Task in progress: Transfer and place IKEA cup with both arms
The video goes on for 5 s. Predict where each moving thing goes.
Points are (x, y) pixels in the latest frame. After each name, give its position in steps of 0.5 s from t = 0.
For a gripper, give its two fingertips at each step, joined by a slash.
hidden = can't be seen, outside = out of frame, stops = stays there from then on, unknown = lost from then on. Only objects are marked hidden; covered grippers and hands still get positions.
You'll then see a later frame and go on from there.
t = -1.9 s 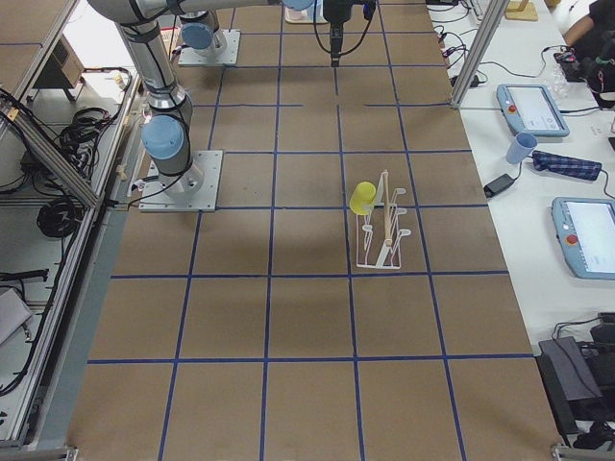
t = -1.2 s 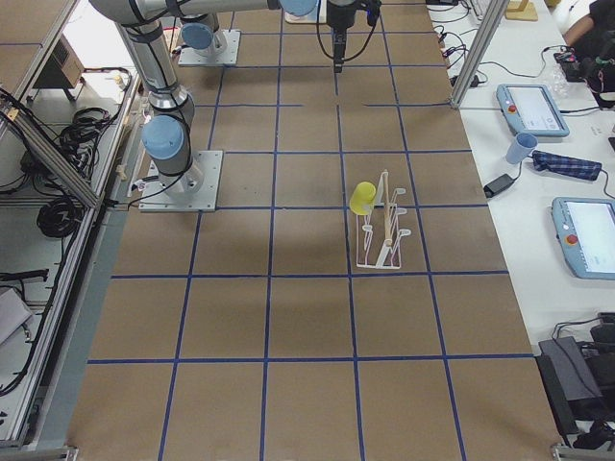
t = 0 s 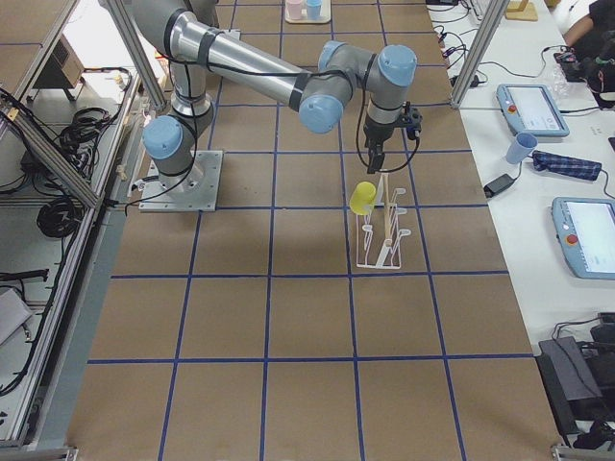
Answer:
yellow cup: (362, 198) (362, 198) (362, 198) (362, 198) (362, 199) (361, 197) (357, 183) (354, 166) (348, 140) (340, 91) (331, 43)
robot's right gripper: (368, 146)/(371, 170) (370, 165)/(373, 189) (365, 175)/(368, 199) (363, 179)/(367, 202) (364, 182)/(367, 206) (364, 184)/(367, 206) (365, 186)/(367, 203) (362, 172)/(365, 189) (351, 135)/(353, 153) (337, 81)/(338, 102) (330, 29)/(329, 53)

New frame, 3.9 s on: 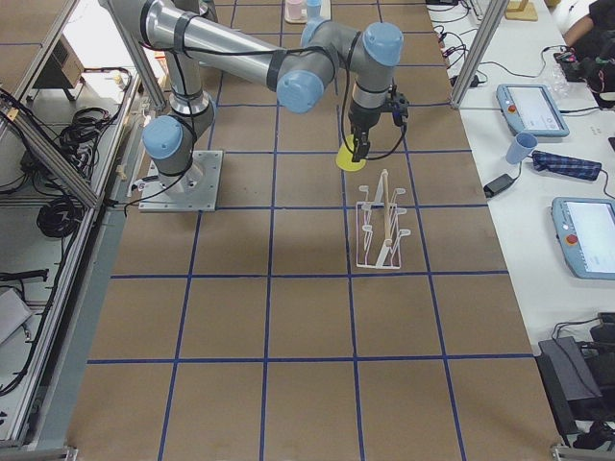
yellow cup: (351, 154) (342, 105) (333, 56) (327, 19) hidden hidden hidden hidden hidden hidden hidden
robot's right gripper: (355, 147)/(357, 165) (340, 96)/(342, 116) (332, 42)/(331, 65) outside/(326, 20) outside outside outside outside stops

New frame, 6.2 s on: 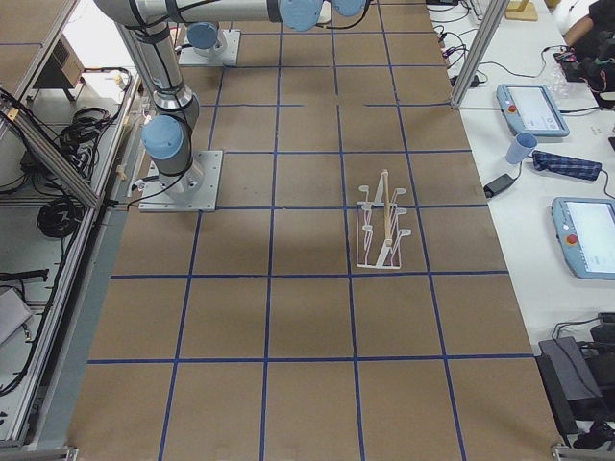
robot's left gripper: outside outside (313, 5)/(314, 5) outside outside outside outside outside outside outside outside
robot's right gripper: outside outside/(338, 13) (347, 36)/(342, 65) (346, 56)/(343, 78) (340, 60)/(339, 78) stops

